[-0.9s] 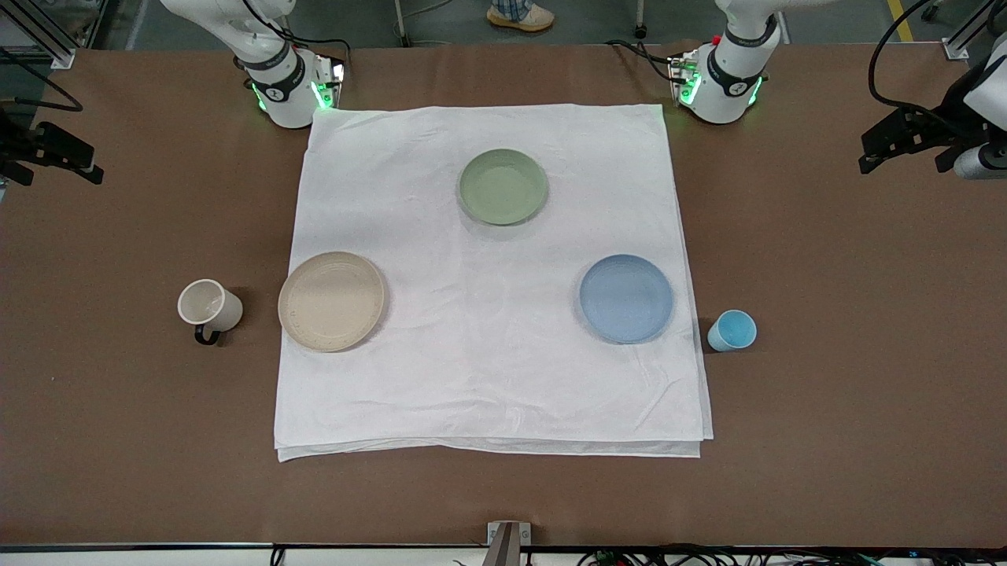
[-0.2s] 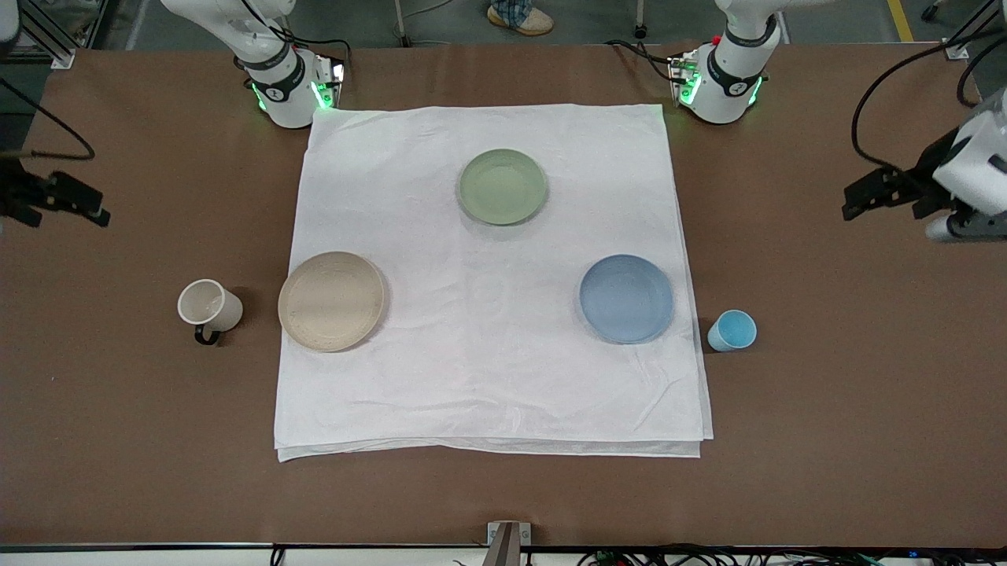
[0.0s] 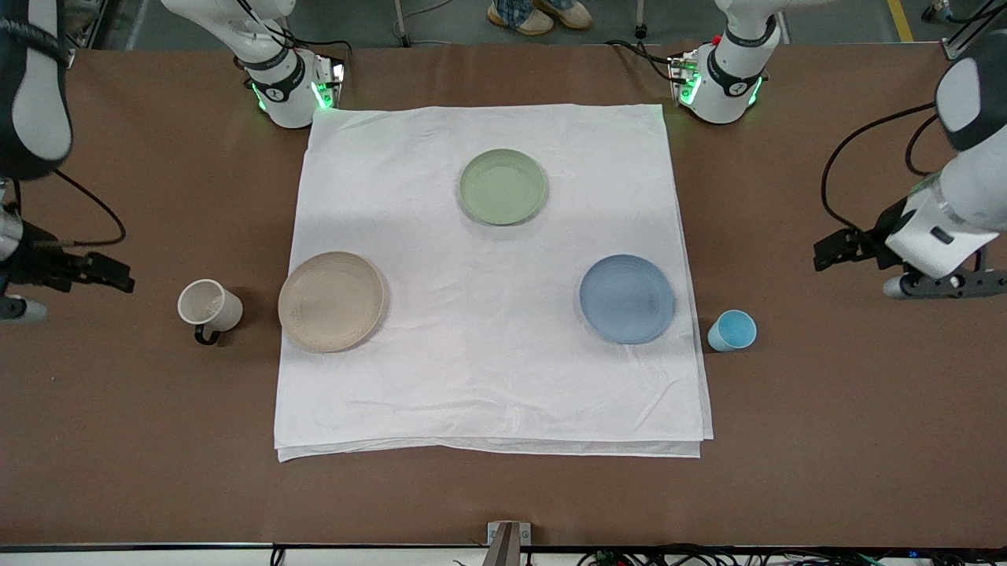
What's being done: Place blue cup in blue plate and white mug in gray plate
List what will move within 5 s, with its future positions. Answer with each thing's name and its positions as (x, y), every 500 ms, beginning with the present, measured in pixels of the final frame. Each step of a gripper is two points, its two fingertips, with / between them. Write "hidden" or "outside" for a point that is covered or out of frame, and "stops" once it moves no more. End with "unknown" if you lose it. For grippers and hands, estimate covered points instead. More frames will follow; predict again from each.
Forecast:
white mug with black handle: (209, 308) (209, 308) (209, 308) (205, 308) (271, 298) (324, 283) stops
blue cup: (732, 330) (732, 330) (732, 330) (733, 334) (709, 314) (650, 288) stops
robot's left gripper: (817, 267)/(874, 265) (766, 318)/(810, 316) (746, 333)/(771, 331) (751, 333)/(752, 333) (731, 312)/(732, 312) (661, 283)/(662, 283) (655, 291)/(666, 289) (703, 285)/(751, 273) (850, 243)/(913, 230) (907, 189)/(979, 184) (881, 186)/(952, 183)
robot's right gripper: (73, 287)/(130, 287) (162, 344)/(204, 348) (191, 337)/(227, 339) (201, 332)/(206, 332) (261, 325)/(266, 326) (319, 306)/(324, 307) (281, 300)/(313, 308) (168, 283)/(221, 287) (69, 259)/(130, 258) (67, 240)/(129, 238) (56, 192)/(118, 189)

